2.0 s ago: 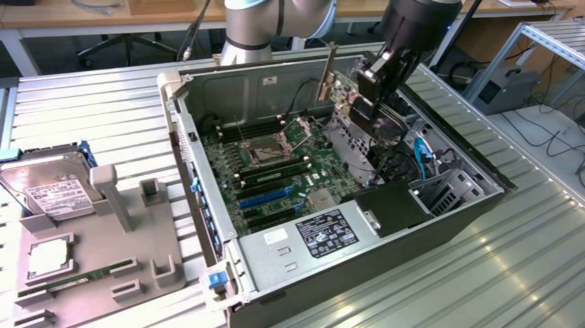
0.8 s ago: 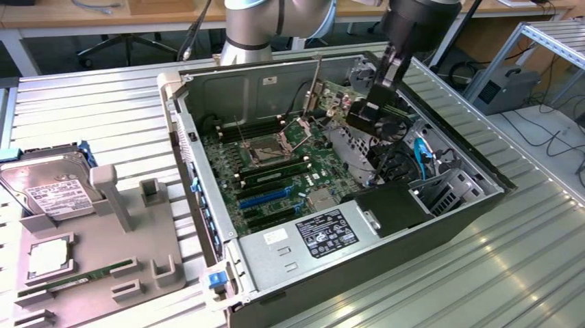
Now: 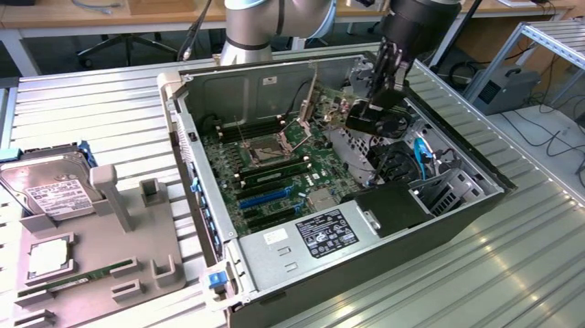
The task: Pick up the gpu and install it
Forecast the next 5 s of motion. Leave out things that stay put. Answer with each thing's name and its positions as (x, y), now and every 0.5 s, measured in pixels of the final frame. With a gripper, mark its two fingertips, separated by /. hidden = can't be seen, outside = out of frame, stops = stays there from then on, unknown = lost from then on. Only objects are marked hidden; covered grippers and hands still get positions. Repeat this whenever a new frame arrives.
graphics card with metal bracket: (358, 112) (356, 113) (354, 115) (353, 116) (352, 117) (351, 118) (350, 118) (348, 119) (343, 121) (338, 123) (334, 125)
gripper: (370, 107)/(370, 114) (369, 107)/(370, 115) (368, 108)/(371, 116) (367, 109)/(371, 117) (366, 109)/(371, 117) (366, 109)/(371, 117) (366, 109)/(371, 117) (363, 110)/(368, 118) (357, 111)/(361, 119) (352, 112)/(357, 120) (350, 114)/(355, 122)

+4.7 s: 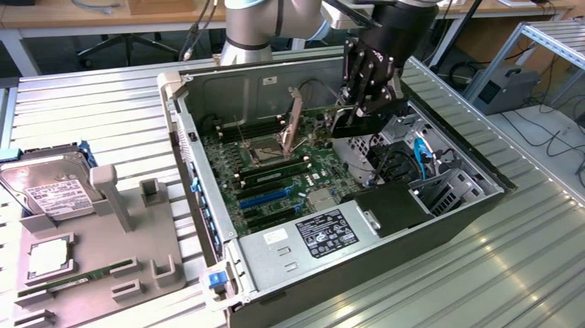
graphics card with metal bracket: (336, 124) (332, 126) (327, 128) (323, 130) (318, 133) (315, 135) (314, 138) (312, 140) (309, 142) (306, 144) (303, 146)
gripper: (350, 113)/(355, 121) (347, 115)/(351, 123) (336, 119)/(341, 128) (335, 120)/(340, 128) (330, 122)/(335, 131) (330, 122)/(334, 131) (328, 125)/(333, 133) (327, 126)/(332, 135) (321, 128)/(325, 136) (316, 131)/(320, 139) (314, 135)/(318, 144)

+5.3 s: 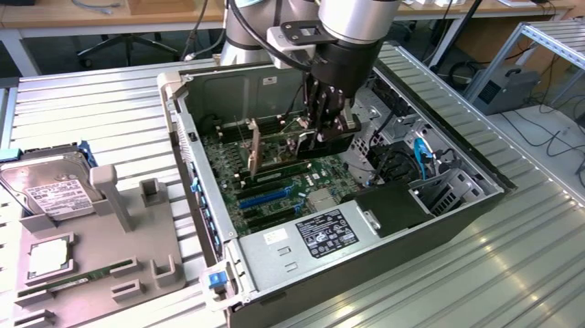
graphics card with metal bracket: (301, 147) (300, 148) (293, 152) (289, 156) (288, 159) (285, 162) (282, 166) (280, 170) (277, 173) (275, 175) (272, 177)
gripper: (313, 136)/(317, 144) (312, 136)/(316, 145) (306, 139)/(310, 148) (301, 145)/(305, 154) (300, 147)/(305, 155) (298, 151)/(302, 159) (294, 155)/(298, 164) (291, 159)/(295, 167) (288, 161)/(292, 170) (286, 164)/(290, 172) (284, 165)/(288, 174)

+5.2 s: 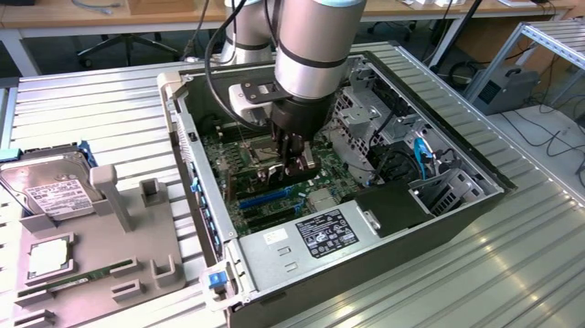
graphics card with metal bracket: (271, 178) (270, 180) (268, 183) (266, 186) (265, 188) stops
gripper: (283, 166)/(287, 175) (282, 168)/(285, 176) (279, 171)/(282, 180) (273, 175)/(277, 183) (272, 178)/(275, 186) (272, 179)/(275, 187) stops

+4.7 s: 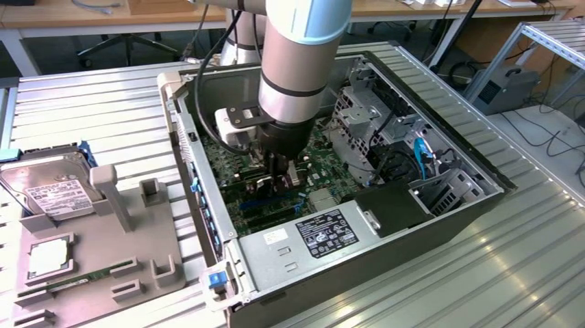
gripper: (271, 179)/(276, 190) (270, 176)/(277, 191) (271, 171)/(277, 186) (272, 166)/(278, 182) (272, 167)/(278, 182) (272, 167)/(278, 182) (272, 167)/(278, 182) (269, 168)/(276, 183) stops

